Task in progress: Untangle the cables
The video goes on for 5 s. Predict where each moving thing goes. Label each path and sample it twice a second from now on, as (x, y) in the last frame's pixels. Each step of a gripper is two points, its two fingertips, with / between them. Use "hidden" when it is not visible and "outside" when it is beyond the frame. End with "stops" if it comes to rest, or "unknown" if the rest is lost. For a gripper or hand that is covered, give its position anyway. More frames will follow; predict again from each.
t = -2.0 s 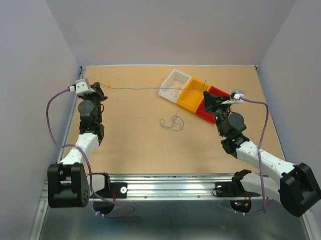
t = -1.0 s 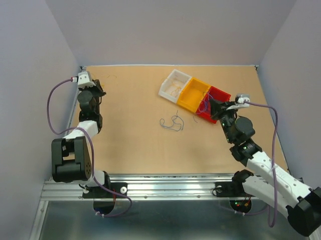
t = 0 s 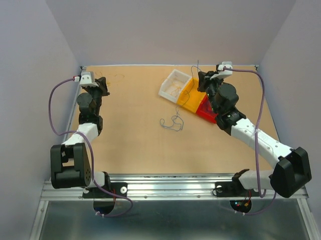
long blue cable: (189, 89) (191, 87) (193, 86) (194, 88) (191, 95) (191, 95) (191, 94) (192, 92) (194, 89) stops
thin yellow cable: (110, 79) (110, 79) (111, 79) (117, 80) (130, 81) (156, 76) (169, 77) (174, 82) stops
robot's left gripper: (104, 77)/(104, 77) (104, 78)/(104, 78) (105, 77)/(105, 77) (107, 77)/(107, 77) (125, 79)/(125, 79) (153, 69)/(153, 69) (171, 69)/(171, 69) (173, 83)/(173, 83) (167, 85)/(169, 86) (163, 79)/(170, 83) (151, 71)/(160, 76)
robot's right gripper: (199, 71)/(199, 71) (209, 60)/(209, 60) (206, 67)/(206, 67) (201, 84)/(201, 84) (195, 92)/(195, 92) (188, 92)/(195, 93) (190, 100)/(205, 100) (192, 103)/(207, 103) (176, 121)/(190, 117) (168, 125)/(180, 119) (166, 125)/(171, 121)

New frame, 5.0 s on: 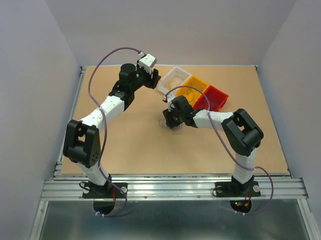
looped blue cable: (172, 123) (171, 121) (182, 93) (187, 92) (187, 93) (187, 93) (187, 95) (188, 95) (189, 96) (191, 97) (192, 96)
robot's left gripper: (151, 71)/(160, 76) (142, 78)/(151, 83) (140, 79)/(149, 84) (139, 79)/(148, 84) (139, 79)/(148, 84) (139, 79)/(148, 83) (139, 78)/(148, 83) (139, 78)/(148, 83) (139, 79)/(148, 84) (139, 79)/(148, 84) (123, 76)/(140, 82)
robot's right gripper: (166, 125)/(171, 121) (171, 117)/(171, 117) (186, 78)/(186, 78) (188, 89)/(188, 89) (188, 93)/(190, 92) (188, 80)/(196, 80) (176, 91)/(183, 89) (179, 91)/(184, 90) (184, 93)/(184, 93) (189, 93)/(193, 93) (193, 90)/(209, 89)

